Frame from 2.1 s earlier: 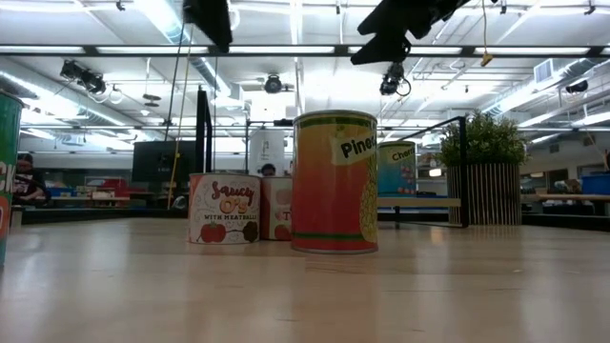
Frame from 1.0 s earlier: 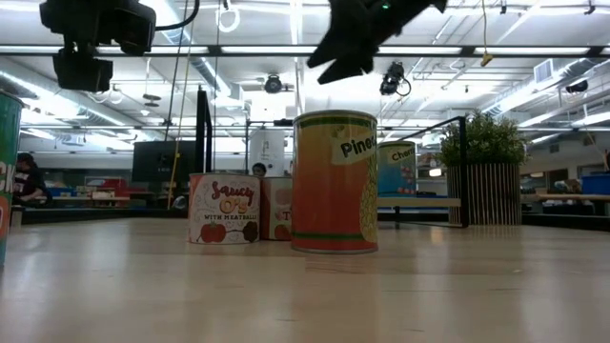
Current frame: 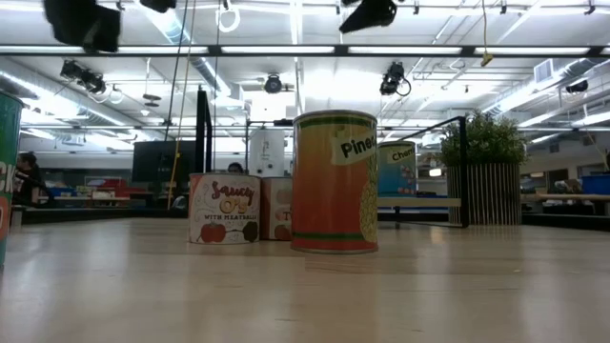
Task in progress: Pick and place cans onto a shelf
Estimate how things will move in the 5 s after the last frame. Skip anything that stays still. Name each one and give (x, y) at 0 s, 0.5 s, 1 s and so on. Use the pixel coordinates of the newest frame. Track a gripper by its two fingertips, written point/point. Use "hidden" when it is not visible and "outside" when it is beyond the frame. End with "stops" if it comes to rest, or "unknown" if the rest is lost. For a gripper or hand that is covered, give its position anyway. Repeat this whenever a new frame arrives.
robot's left gripper: (69, 38)/outside outside outside outside outside (146, 61)/outside (157, 69)/(148, 22) (245, 20)/outside (268, 22)/outside (214, 31)/outside (208, 13)/outside
robot's right gripper: (342, 3)/(340, 31) outside outside/(361, 12) outside/(362, 23) (374, 13)/(362, 35) (355, 32)/(352, 56) (349, 31)/(350, 59) (348, 18)/(346, 52) (392, 15)/(372, 51) (388, 30)/(360, 66) (382, 24)/(357, 62)

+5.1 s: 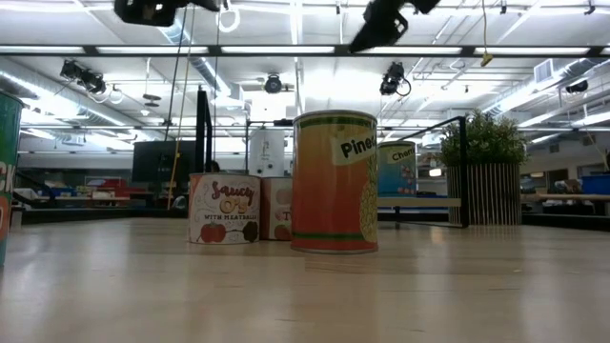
robot's left gripper: (217, 11)/outside (234, 13)/outside (169, 31)/outside (156, 59)/(174, 7) (144, 56)/(165, 1) (122, 54)/outside (157, 70)/(179, 20) (152, 50)/(146, 13) (90, 80)/(83, 59) (87, 89)/(89, 67) (104, 86)/(120, 50)
robot's right gripper: (372, 10)/(349, 51) (339, 28)/(320, 67) (355, 82)/(329, 98) (353, 113)/(327, 118) (365, 134)/(330, 134) (360, 136)/(327, 139) (345, 75)/(319, 90) (314, 66)/(311, 83) (324, 92)/(314, 101) (333, 98)/(319, 106) (357, 122)/(328, 128)

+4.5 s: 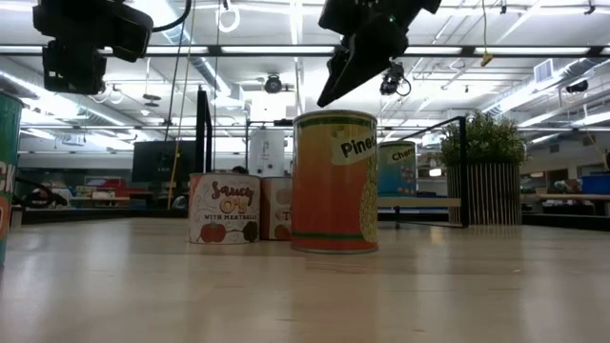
robot's left gripper: (87, 89)/(89, 67) (104, 86)/(120, 50) (128, 72)/(143, 38) (128, 72)/(142, 38) (129, 72)/(141, 39) (129, 72)/(140, 39) stops
robot's right gripper: (333, 98)/(319, 106) (357, 122)/(328, 128) (313, 124)/(301, 130) (277, 155)/(285, 149) (316, 180)/(323, 168) (306, 157)/(310, 157) (308, 122)/(289, 137) (345, 133)/(313, 146) (367, 150)/(324, 155) (369, 171)/(325, 173) (356, 172)/(329, 174)

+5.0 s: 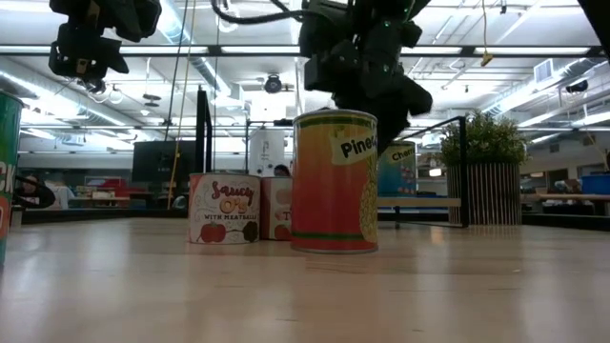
robot's left gripper: (126, 70)/(137, 36) (127, 71)/(138, 36) (127, 71)/(138, 37) (127, 71)/(138, 37) (123, 76)/(137, 35) (114, 78)/(130, 29) (116, 74)/(130, 25) (114, 55)/(123, 11) (48, 54)/(58, 9) outside outside
robot's right gripper: (356, 172)/(329, 174) (320, 126)/(312, 131) (327, 142)/(321, 146) (327, 148)/(320, 151) (330, 151)/(323, 154) (338, 154)/(331, 156) (335, 136)/(328, 142) (332, 103)/(323, 117) (333, 18)/(305, 53) outside/(285, 27) outside/(298, 8)

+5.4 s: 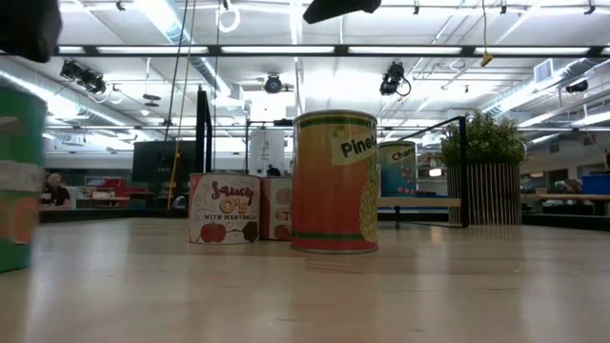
white Saucy O's can: (224, 208) (224, 208) (224, 208) (224, 208) (224, 208) (225, 195) (229, 133) (253, 95) (285, 126) (303, 155) (309, 175)
orange pineapple can: (335, 182) (335, 182) (335, 182) (337, 182) (350, 183) (360, 183) stops
green chicken soup can: (18, 176) (38, 177) stops
robot's right gripper: outside/(307, 22) (265, 14)/(272, 58) (247, 52)/(252, 89) (203, 106)/(210, 127) (213, 173)/(213, 171) (229, 192)/(224, 189) (232, 138)/(228, 149) (255, 77)/(256, 94) (283, 121)/(289, 125) (303, 153)/(308, 157) (312, 169)/(315, 172)

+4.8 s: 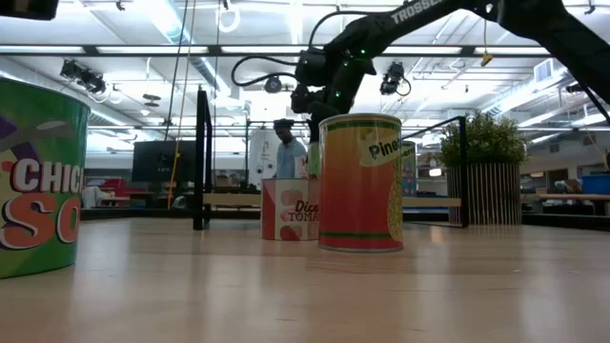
robot's left gripper: outside (133, 4)/outside (122, 7)/outside (123, 7)/outside (115, 7)/outside (100, 4)/outside outside outside outside outside outside
robot's right gripper: (307, 162)/(311, 165) (312, 169)/(315, 173) (311, 157)/(315, 161) (290, 127)/(296, 132) (291, 146)/(290, 142) (296, 149)/(296, 142) (284, 102)/(285, 108) (282, 54)/(282, 82) (289, 114)/(295, 135) (289, 133)/(298, 152) (300, 108)/(295, 129)

